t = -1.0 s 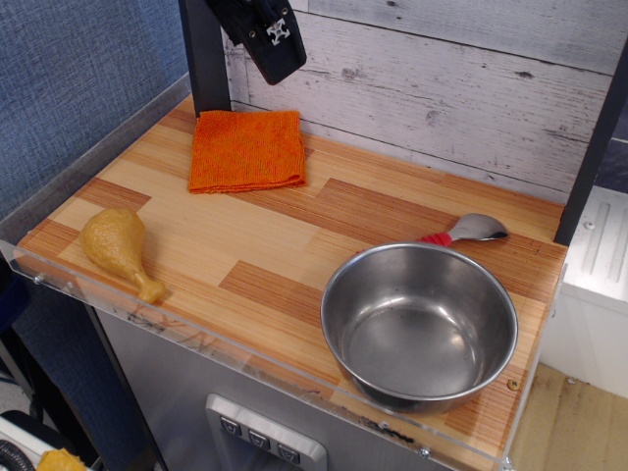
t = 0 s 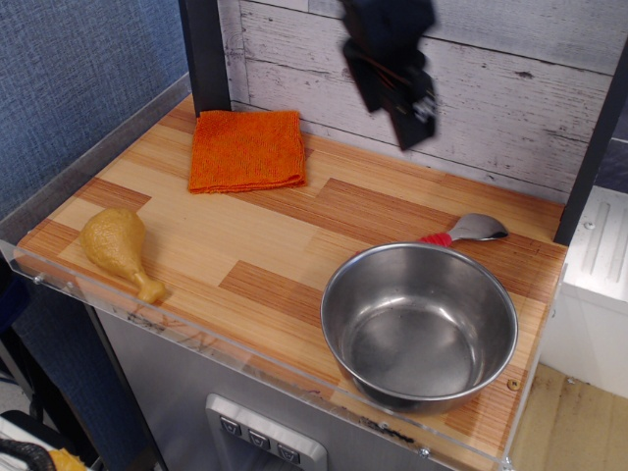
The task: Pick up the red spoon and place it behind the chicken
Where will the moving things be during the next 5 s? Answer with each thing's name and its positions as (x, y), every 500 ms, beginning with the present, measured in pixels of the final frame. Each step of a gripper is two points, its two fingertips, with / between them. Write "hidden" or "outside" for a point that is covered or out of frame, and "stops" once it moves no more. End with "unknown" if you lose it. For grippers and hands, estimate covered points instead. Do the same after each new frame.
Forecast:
red-handled spoon: (434, 244) (434, 244) (434, 244) (434, 244) (436, 243) (432, 229) (435, 143) (383, 54) (272, 23) (239, 69) (213, 114)
black robot gripper: (373, 110)/(409, 148) (422, 161)/(461, 203) (442, 208)/(489, 252) (445, 237)/(487, 268) (458, 238)/(485, 259) (466, 215)/(494, 234) (477, 115)/(507, 133) (449, 19)/(484, 37) outside outside (238, 83)/(267, 100)

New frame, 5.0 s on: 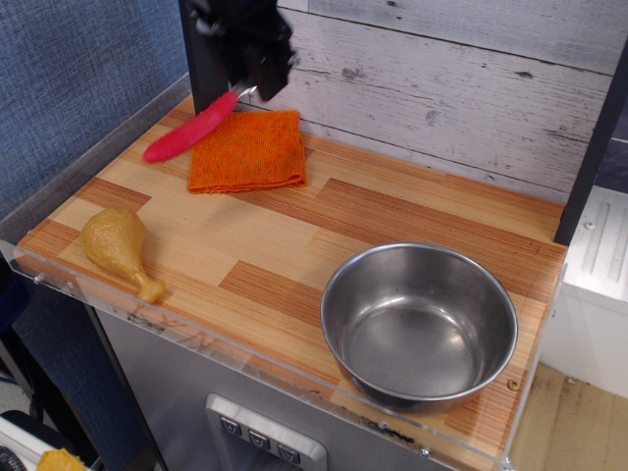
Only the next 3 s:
red-handled spoon: (213, 114) (206, 157) (207, 189) (206, 194) stops
black robot gripper: (238, 83)/(267, 100) (226, 130)/(252, 148) (227, 165)/(252, 184) (218, 169)/(255, 192) (215, 173)/(255, 199) (222, 121)/(263, 148) (229, 69)/(272, 97)

